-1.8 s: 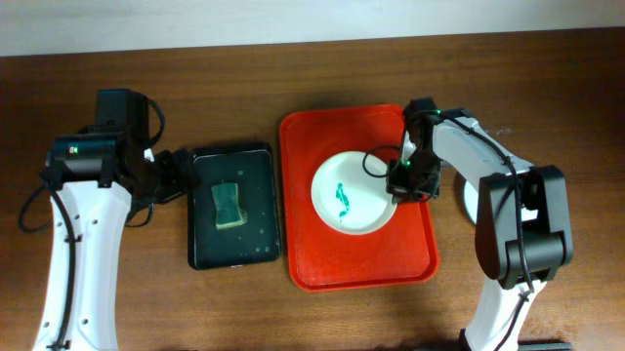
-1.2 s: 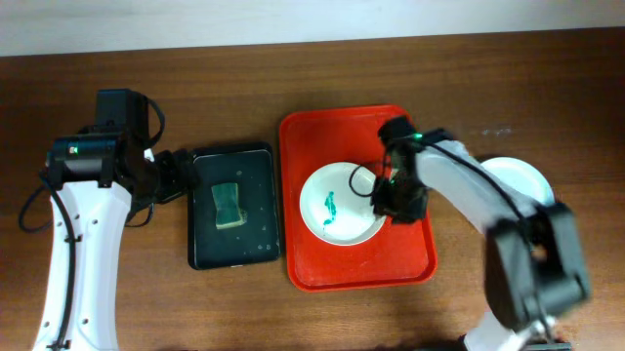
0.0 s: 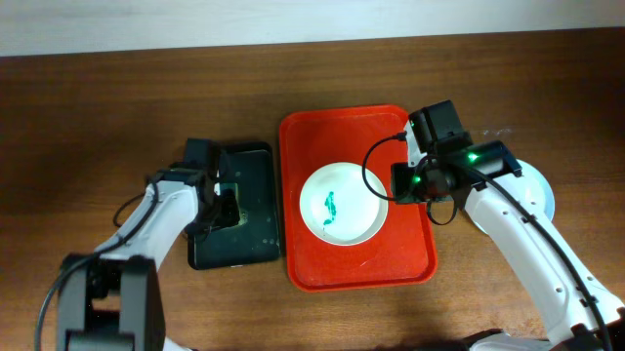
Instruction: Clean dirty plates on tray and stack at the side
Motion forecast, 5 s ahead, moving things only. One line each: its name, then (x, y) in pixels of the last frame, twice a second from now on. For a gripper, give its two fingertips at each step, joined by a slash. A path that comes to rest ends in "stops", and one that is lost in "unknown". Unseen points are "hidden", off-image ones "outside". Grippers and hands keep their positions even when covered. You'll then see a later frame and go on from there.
green and yellow sponge: (228, 206) (229, 211) (226, 218) (222, 222) (219, 220) (224, 210) (270, 195) (322, 192) (315, 203) (335, 206) (335, 215)
robot's left gripper: (213, 224)/(231, 220) (216, 225)/(233, 221) (222, 204)/(226, 204) (206, 198)/(231, 194) (221, 220)/(221, 220) (219, 192)/(219, 192) (274, 173)/(274, 173) (346, 196)/(346, 196) (327, 202)/(327, 202) (344, 194)/(344, 194) (349, 211)/(349, 211)
robot's right gripper: (393, 187)/(411, 186) (394, 188)/(411, 187) (394, 189)/(411, 188) (395, 191)/(413, 190) (396, 191)/(414, 190) (404, 184)/(420, 186) (385, 203)/(394, 203) (384, 203)/(384, 203) stops

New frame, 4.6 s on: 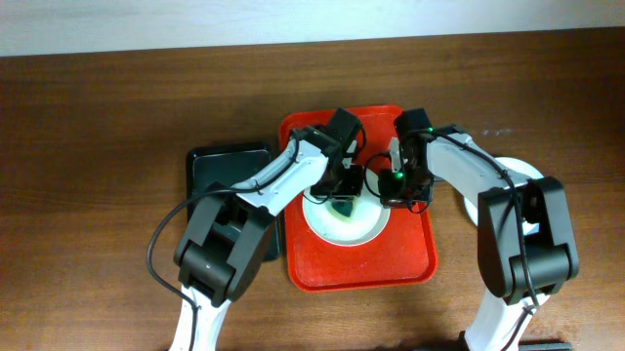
white plate with green smear: (346, 205) (339, 208) (338, 208) (338, 208) (338, 208) (340, 208) (324, 202) (276, 186) (241, 172) (256, 167) (271, 161)
green and yellow sponge: (342, 207) (333, 217) (319, 210) (292, 199) (236, 195) (229, 209) stops
robot's left gripper: (354, 198)/(354, 198) (338, 210)/(338, 210) (302, 196)/(302, 196) (306, 183)/(306, 183) (228, 176)/(229, 176) (199, 195)/(246, 186) (104, 212)/(157, 180) stops
robot's right gripper: (387, 205)/(387, 205) (381, 206)/(381, 206) (378, 206)/(378, 206) (380, 208)/(381, 208) (381, 208)/(381, 208) (381, 208)/(384, 209) (390, 201)/(390, 201) (287, 173)/(288, 173) (286, 156)/(286, 156) (273, 158)/(273, 158) (293, 157)/(294, 156)

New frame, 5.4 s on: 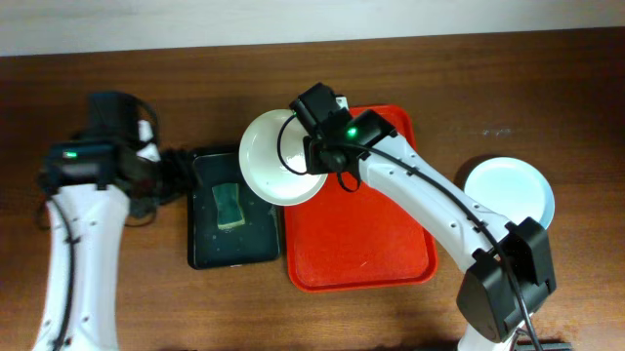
white plate with green smear: (283, 157) (285, 161) (286, 164) (284, 164) (273, 173) (274, 184) (275, 189) (278, 185) (280, 184) (283, 192) (283, 195)
green and yellow sponge: (228, 206) (228, 206) (228, 208) (230, 213) (241, 201) (245, 213) (252, 215) (262, 205) (262, 195) (264, 193) (273, 204)
robot's left gripper: (164, 199)/(199, 180) (207, 225)/(228, 216) (226, 209)/(231, 208) (232, 213)/(232, 213) (247, 197)/(247, 197) (263, 214)/(263, 214) (240, 215)/(240, 215) (275, 213)/(275, 213) (259, 192)/(259, 192) (268, 185)/(268, 185) (279, 202)/(279, 202)
robot's right gripper: (328, 155)/(328, 155) (330, 160)/(330, 160) (331, 160)/(332, 160) (330, 161)/(330, 161) (314, 167)/(315, 167) (316, 170)/(317, 170) stops

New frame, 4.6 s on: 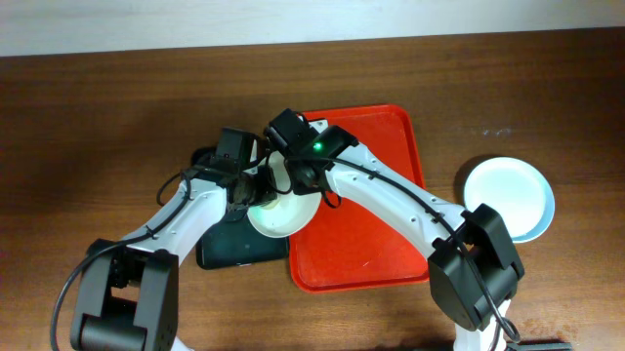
white plate with green smear: (283, 194) (283, 195) (283, 194) (281, 191) (277, 187) (271, 184) (266, 181) (257, 170) (258, 174) stops
green and yellow sponge: (266, 194) (274, 207) (273, 213) (264, 212) (247, 207) (245, 211) (242, 216) (241, 217) hidden hidden hidden
robot's left gripper: (269, 191)/(269, 191) (280, 205)/(280, 205) (283, 213)/(283, 213) (264, 218)/(264, 218) (248, 205)/(248, 205) (225, 211)/(251, 206) (147, 208)/(192, 183) (94, 237)/(135, 197) stops
robot's right gripper: (321, 175)/(321, 175) (319, 172)/(320, 172) (321, 171)/(322, 171) (319, 171)/(319, 171) (320, 174)/(320, 174) (331, 166)/(331, 166) (308, 149)/(308, 149) (281, 140)/(281, 140) (271, 148)/(271, 148) (269, 145)/(269, 145) (269, 142)/(270, 142)

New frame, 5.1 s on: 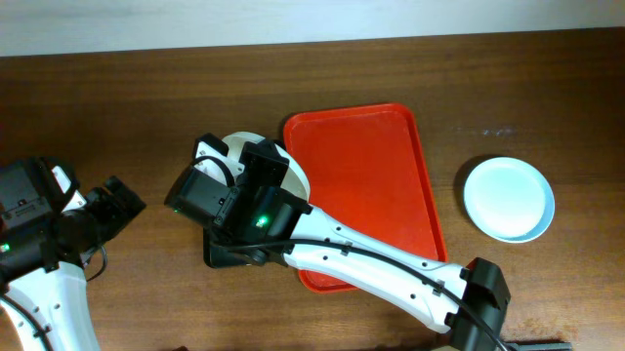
white plate with green smear: (261, 178) (261, 178) (262, 168) (317, 131) (502, 142) (504, 163) (506, 184) (507, 196) stops
robot's right gripper: (269, 142)/(270, 142) (269, 142)/(270, 142) (294, 135)/(294, 134) (367, 117)/(367, 117) (548, 169)/(548, 170) (545, 215)/(561, 234) (474, 179)/(501, 190) (418, 245)/(467, 227) (417, 232)/(470, 199) (398, 231)/(444, 204) (397, 232)/(442, 205)

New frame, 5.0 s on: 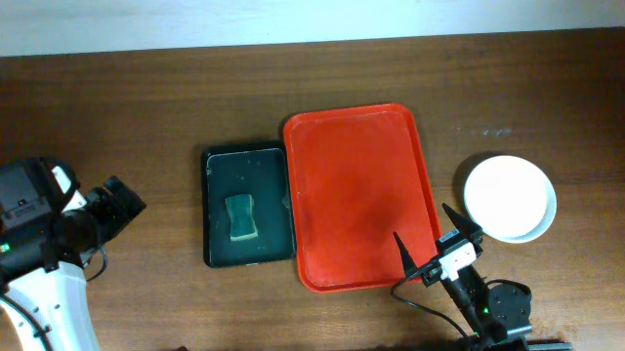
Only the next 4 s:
robot's left gripper: (95, 237)/(135, 197) (108, 234)/(150, 197) (134, 205)/(184, 190) (138, 219)/(188, 212) (160, 228)/(206, 220) stops

